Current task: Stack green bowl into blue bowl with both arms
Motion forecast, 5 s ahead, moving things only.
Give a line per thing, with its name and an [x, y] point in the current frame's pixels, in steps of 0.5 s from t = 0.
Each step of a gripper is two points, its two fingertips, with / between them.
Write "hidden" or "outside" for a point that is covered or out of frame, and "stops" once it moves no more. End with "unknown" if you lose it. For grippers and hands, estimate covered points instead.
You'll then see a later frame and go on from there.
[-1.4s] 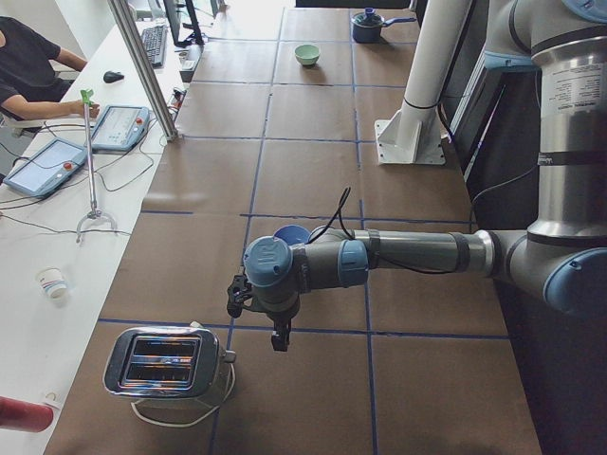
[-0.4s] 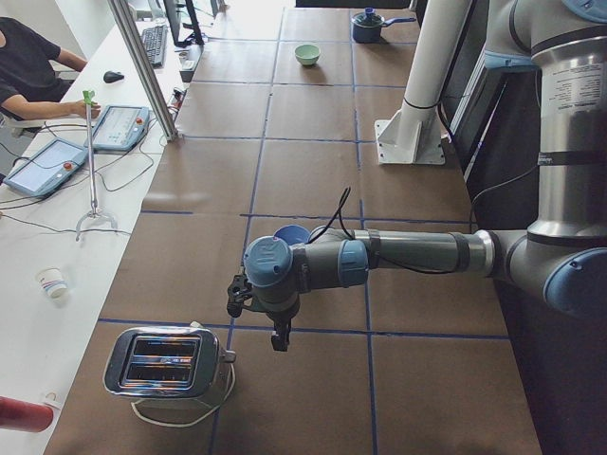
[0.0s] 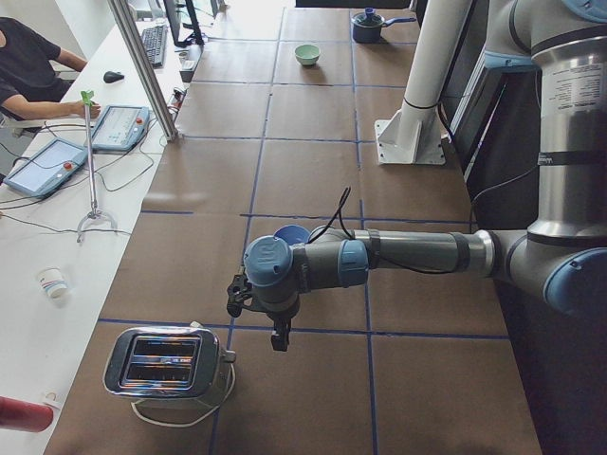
blue bowl: [292, 244] [292, 244] [292, 244] [292, 244] [292, 244] [292, 244] [295, 235] [295, 196] [294, 152] [296, 134] [299, 133]
robot's left gripper: [286, 342]/[291, 306] [283, 330]/[288, 295] [279, 290]/[279, 258] [291, 269]/[288, 242] [298, 271]/[295, 247] [298, 269]/[296, 257] [300, 254]/[300, 253] [295, 197]/[294, 196] [301, 152]/[301, 151] [302, 150]/[302, 150] [305, 143]/[304, 143]

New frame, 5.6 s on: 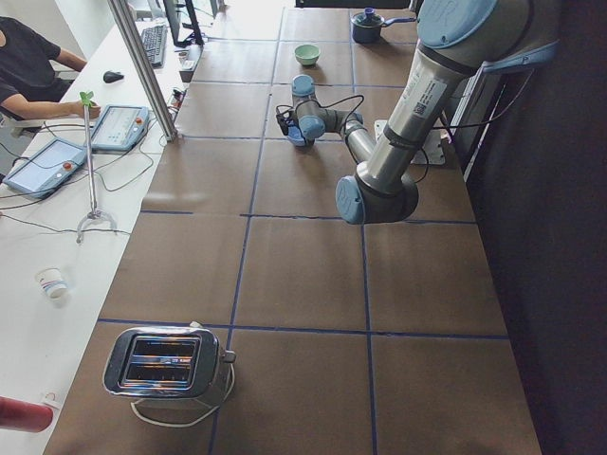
green bowl: [307, 55] [307, 55] [307, 55] [307, 55] [304, 55] [293, 56] [290, 71] [299, 108] [303, 117] [303, 121] [302, 125]
robot's left gripper: [307, 146]/[303, 136] [298, 138]/[290, 120] [299, 136]/[291, 117] [298, 140]/[291, 120] [296, 140]/[290, 121] [295, 148]/[289, 128] [292, 179]/[290, 158] [287, 201]/[289, 180] [287, 217]/[290, 195] [287, 221]/[290, 199] [283, 226]/[286, 204]
robot's right gripper: [299, 11]/[300, 6] [300, 24]/[301, 19] [301, 45]/[302, 40] [302, 52]/[304, 47] [304, 51]/[304, 51] [296, 45]/[296, 45] [282, 64]/[282, 64] [293, 99]/[293, 98] [302, 112]/[302, 112] stops

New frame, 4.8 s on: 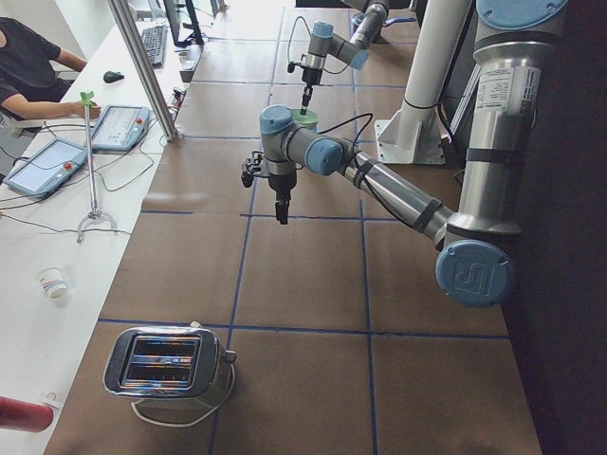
robot's left gripper: [285, 223]/[288, 201] [282, 227]/[285, 205] [281, 228]/[285, 205] [275, 227]/[278, 205] [265, 249]/[267, 225] [259, 294]/[265, 264] [275, 320]/[279, 287] [281, 332]/[287, 298] [285, 344]/[290, 309] stops
robot's right gripper: [301, 114]/[301, 114] [298, 114]/[299, 113] [293, 108]/[295, 103] [276, 81]/[280, 76] [273, 55]/[272, 48] [283, 28]/[279, 22] [295, 16]/[291, 9] [302, 14]/[299, 7] [303, 10]/[302, 3] [304, 8]/[305, 2] [302, 5]/outside

